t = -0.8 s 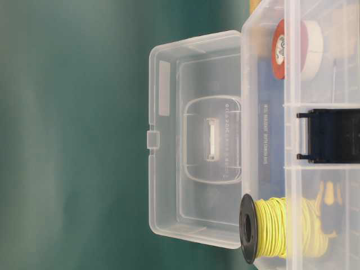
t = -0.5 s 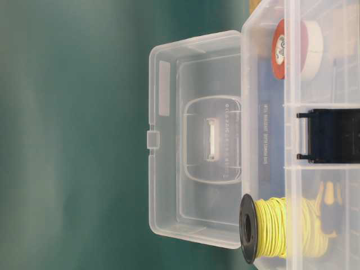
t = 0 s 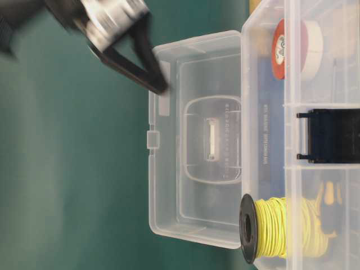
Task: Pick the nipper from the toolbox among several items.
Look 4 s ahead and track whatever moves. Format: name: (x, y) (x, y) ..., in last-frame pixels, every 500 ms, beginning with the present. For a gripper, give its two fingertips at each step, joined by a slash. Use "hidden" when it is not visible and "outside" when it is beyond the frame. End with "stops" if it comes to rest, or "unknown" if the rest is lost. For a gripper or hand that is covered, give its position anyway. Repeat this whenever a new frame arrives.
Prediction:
blue-handled nipper pliers: hidden hidden hidden hidden (227, 136) (340, 129) hidden hidden hidden
black robot gripper: (166, 90)/(161, 92) (280, 133)/(275, 134) (301, 137)/(296, 139) (271, 132)/(266, 134) (220, 113)/(212, 117) (314, 96)/(297, 106) (273, 71)/(253, 91) (232, 46)/(210, 75) (208, 32)/(184, 66)

